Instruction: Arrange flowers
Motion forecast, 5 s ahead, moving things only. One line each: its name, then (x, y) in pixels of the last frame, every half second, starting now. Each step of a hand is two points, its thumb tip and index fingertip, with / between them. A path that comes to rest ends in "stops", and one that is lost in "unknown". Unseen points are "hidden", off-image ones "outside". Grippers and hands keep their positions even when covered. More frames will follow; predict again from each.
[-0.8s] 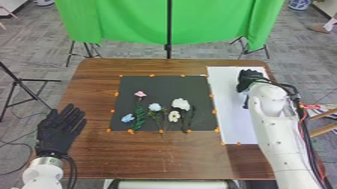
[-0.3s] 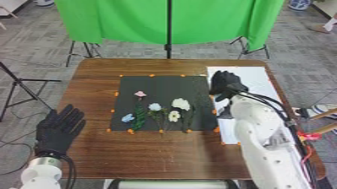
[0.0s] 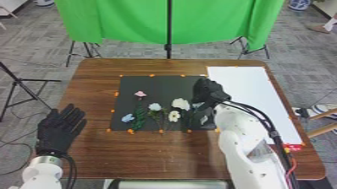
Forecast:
round light blue flower: (199, 105) (200, 118) stops
left hand: (85, 121)/(84, 113) (85, 121)/(83, 112) (84, 122)/(82, 114) (76, 113)/(72, 107) (67, 105)/(61, 99) (59, 98)/(53, 93) (55, 95)/(50, 89) (48, 91)/(43, 84) (49, 90)/(44, 83) (51, 90)/(47, 83) (50, 92)/(45, 85)
right hand: (197, 110)/(193, 102) (202, 121)/(196, 112) (202, 126)/(193, 109) (220, 113)/(215, 99) (239, 100)/(236, 89) (255, 89)/(254, 80) (256, 88)/(252, 73) (242, 79)/(242, 73) (230, 76)/(234, 67) (231, 74)/(234, 66) (235, 75)/(235, 68)

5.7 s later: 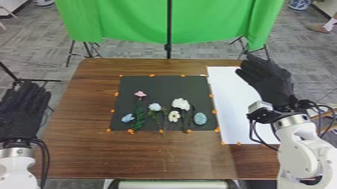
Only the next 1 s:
left hand: (49, 93)/(43, 88) (55, 89)/(52, 82) (56, 90)/(54, 82)
right hand: (240, 75)/(236, 71) (229, 71)/(233, 65) (224, 72)/(228, 66)

